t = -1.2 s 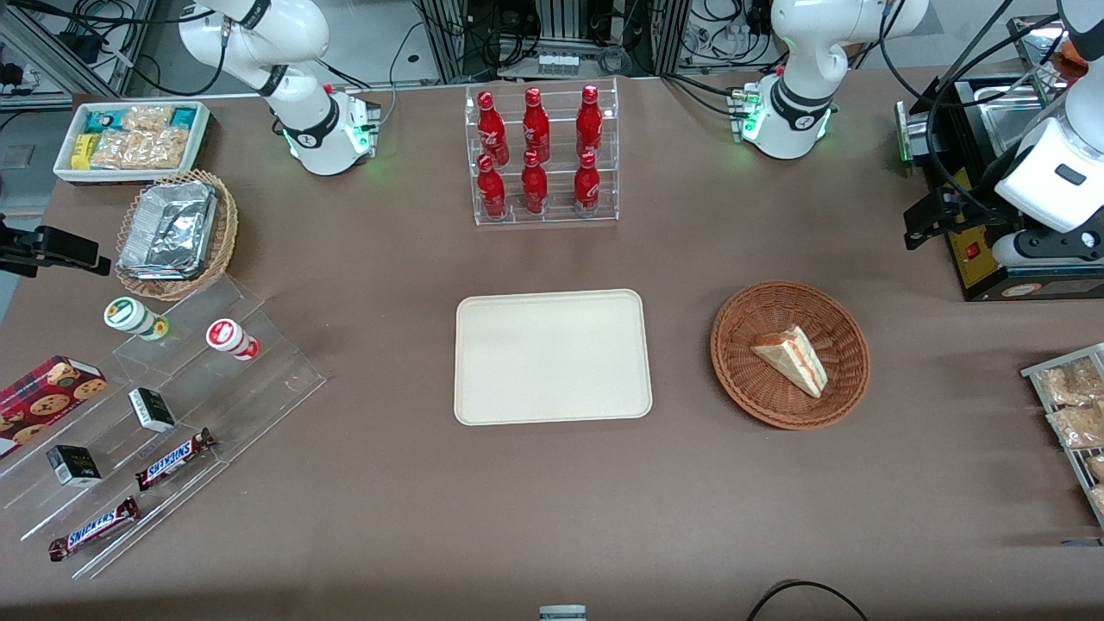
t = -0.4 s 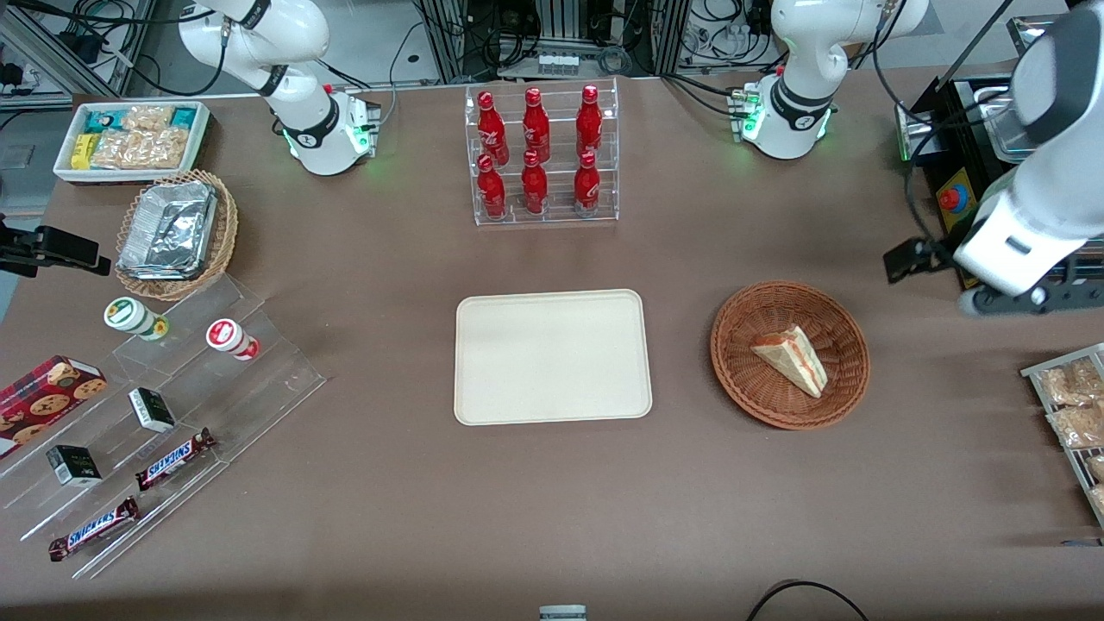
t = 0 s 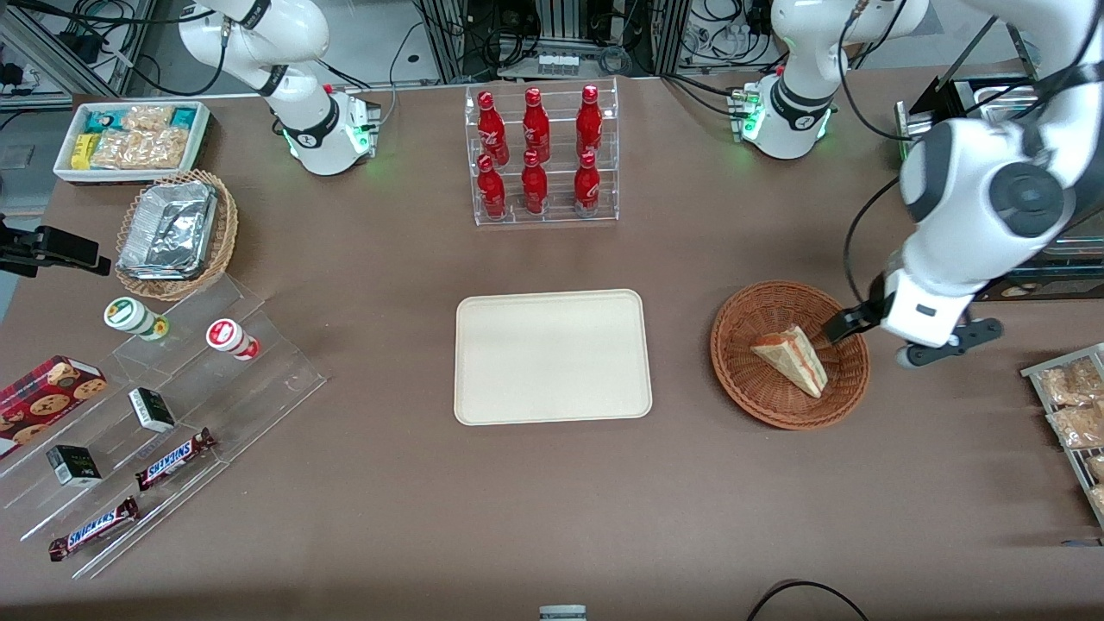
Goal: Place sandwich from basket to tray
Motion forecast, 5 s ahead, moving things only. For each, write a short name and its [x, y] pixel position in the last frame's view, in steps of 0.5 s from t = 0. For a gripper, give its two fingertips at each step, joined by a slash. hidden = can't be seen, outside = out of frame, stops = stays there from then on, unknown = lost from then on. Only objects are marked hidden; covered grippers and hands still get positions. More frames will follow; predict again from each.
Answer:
triangular sandwich: [792, 359] [792, 359] [792, 359] [792, 359] [804, 353] [710, 359] [602, 368] [551, 354] [544, 350] [551, 353] [555, 355]
gripper: [832, 340]/[883, 320] [792, 356]/[822, 323] [775, 357]/[804, 325] [773, 361]/[794, 337] [793, 343]/[803, 333] [721, 336]/[730, 330] [587, 341]/[596, 338] [541, 328]/[550, 328] [540, 328]/[549, 328] [553, 336]/[561, 336] [532, 336]/[570, 333]

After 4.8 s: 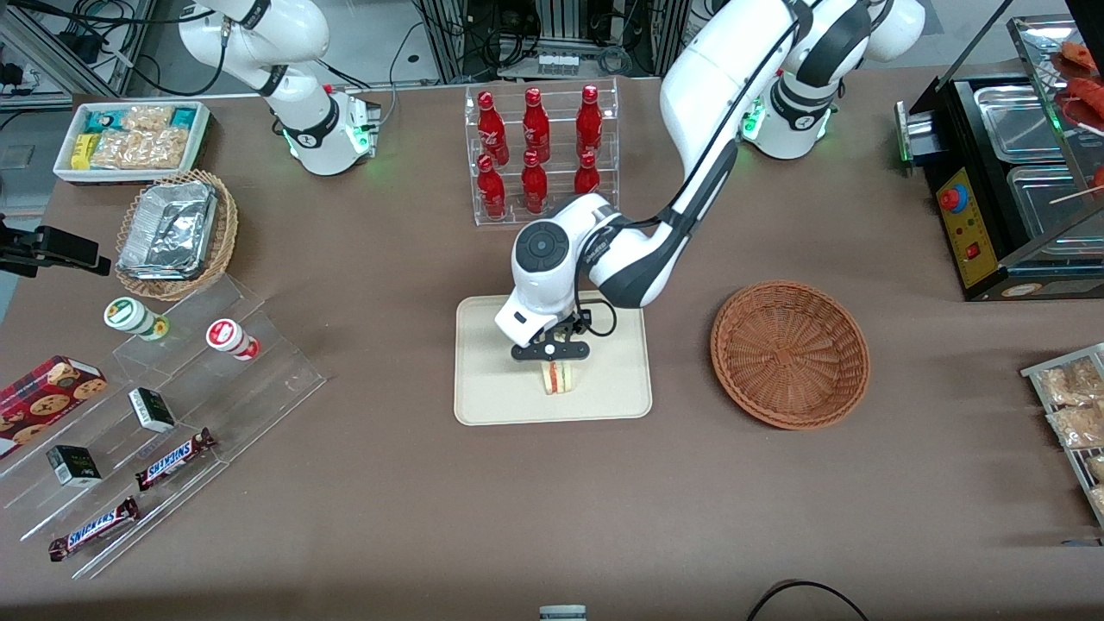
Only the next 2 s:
gripper: [539, 338]/[566, 337] [555, 321]/[610, 313] [709, 312]/[773, 300] [861, 270]/[933, 267] [912, 253]/[985, 255]

